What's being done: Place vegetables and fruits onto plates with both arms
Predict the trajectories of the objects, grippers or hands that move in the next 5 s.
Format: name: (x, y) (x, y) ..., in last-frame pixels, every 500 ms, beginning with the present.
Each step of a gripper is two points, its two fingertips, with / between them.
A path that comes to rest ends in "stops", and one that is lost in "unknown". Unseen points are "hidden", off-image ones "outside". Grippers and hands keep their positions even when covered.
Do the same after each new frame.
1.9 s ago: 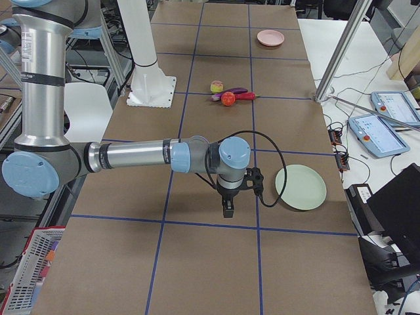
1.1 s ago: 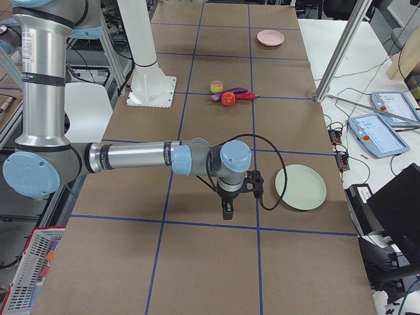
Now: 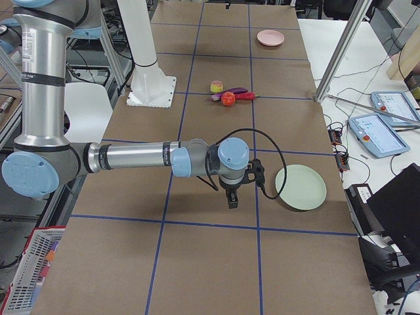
red pomegranate: (228, 98) (228, 98) (228, 98) (228, 98) (228, 98) (228, 98) (228, 98) (228, 98) (240, 98) (253, 98) (269, 108)
robot's left gripper: (228, 8)/(226, 11) (229, 10)/(227, 12) (229, 10)/(228, 12) (229, 10)/(228, 13) (229, 10)/(228, 13) (229, 10)/(228, 13) (229, 10)/(228, 13) (229, 10)/(228, 13) (229, 10)/(228, 13) (231, 10)/(230, 13) (236, 21)/(236, 24)
robot's right gripper: (227, 179)/(231, 202) (233, 165)/(236, 186) (245, 125)/(244, 142) (236, 95)/(234, 110) (223, 87)/(222, 99) (223, 88)/(225, 100) (227, 88)/(226, 100) (229, 92)/(228, 104) (230, 94)/(229, 105) (242, 89)/(240, 100) (270, 97)/(268, 109)

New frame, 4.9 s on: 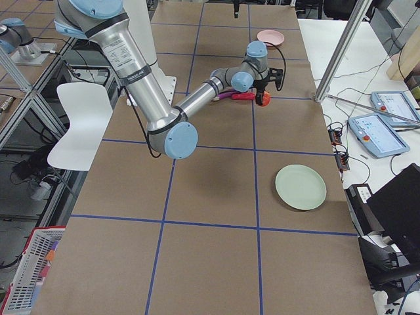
red pomegranate: (263, 98) (286, 136) (296, 171) (293, 190) (287, 189) stops
purple eggplant: (229, 94) (229, 94) (229, 94) (229, 94) (229, 94) (235, 89) (243, 83) (259, 62) (269, 44) (269, 37) (268, 30)
robot's left gripper: (235, 17)/(235, 20) (236, 34)/(238, 38) (237, 53)/(241, 58) (238, 73)/(242, 79) (232, 86)/(235, 93) (229, 92)/(231, 97) (235, 89)/(236, 92) (260, 60)/(263, 62) (271, 39)/(274, 41) (272, 29)/(274, 31) (267, 29)/(269, 31)
robot's right gripper: (263, 93)/(260, 104) (291, 124)/(290, 137) (298, 169)/(297, 182) (295, 184)/(294, 198) (297, 175)/(296, 192) (298, 173)/(297, 189) (294, 165)/(293, 181) (279, 133)/(276, 149) (259, 109)/(254, 123) (250, 98)/(245, 111) (251, 93)/(245, 105)

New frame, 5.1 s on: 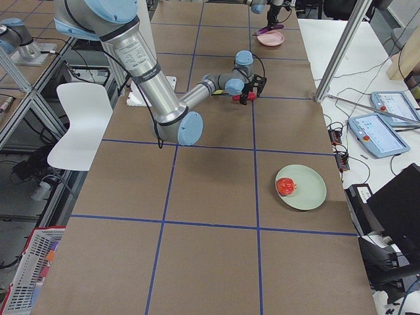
yellow-pink peach: (217, 87) (217, 87) (217, 87) (217, 87) (217, 87) (217, 87) (216, 88) (216, 88) (218, 88) (235, 96) (256, 106)
robot's right gripper: (251, 92)/(245, 104) (247, 85)/(241, 97) (231, 80)/(223, 91) (225, 82)/(215, 90) (225, 81)/(213, 87) (225, 80)/(212, 84) (221, 83)/(208, 87) (221, 84)/(208, 88) (222, 85)/(212, 88) (228, 83)/(218, 86) (250, 92)/(240, 97)

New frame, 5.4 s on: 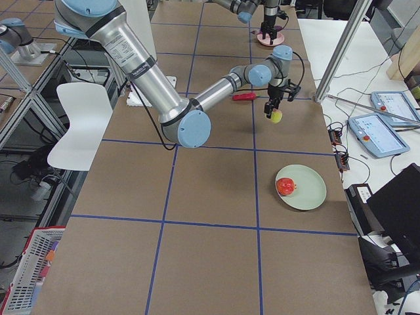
yellow-pink peach: (275, 116) (288, 143) (300, 171) (308, 189) stops
red chili pepper: (245, 96) (245, 96) (245, 96) (245, 96) (245, 96) (249, 92) (257, 83) (265, 55) (269, 45) (274, 34) (272, 38)
robot's left gripper: (263, 41)/(270, 46) (260, 54)/(267, 59) (251, 70)/(257, 77) (246, 85)/(251, 94) (247, 91)/(251, 100) (247, 98)/(249, 103) (259, 83)/(260, 86) (268, 53)/(268, 55) (277, 34)/(277, 36) (276, 28)/(277, 32) (266, 23)/(266, 29)
robot's right gripper: (275, 110)/(269, 118) (297, 141)/(294, 151) (309, 171)/(306, 181) (307, 172)/(305, 186) (301, 167)/(300, 182) (294, 157)/(292, 172) (284, 147)/(281, 163) (274, 142)/(271, 158) (267, 135)/(264, 151) (264, 132)/(261, 148) (254, 130)/(251, 147)

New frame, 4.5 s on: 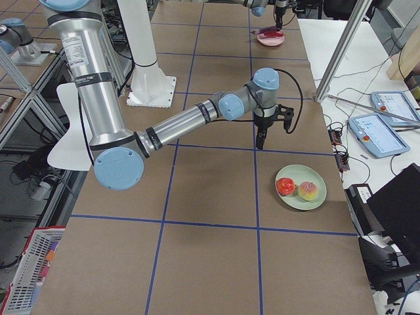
robot's left gripper: (276, 28)/(277, 32) (266, 23)/(266, 29) (248, 14)/(247, 20) (235, 7)/(234, 13) (227, 2)/(225, 8) (226, 1)/(225, 7) outside/(229, 5) outside/(231, 4) outside/(233, 1) stops
robot's right gripper: (264, 132)/(261, 148) (254, 130)/(251, 147) (239, 140)/(235, 158) (229, 156)/(228, 176) (220, 166)/(222, 188) (216, 168)/(217, 190) (221, 170)/(222, 191) (224, 171)/(225, 192) (226, 173)/(228, 195) (230, 173)/(231, 194) (231, 173)/(233, 194)

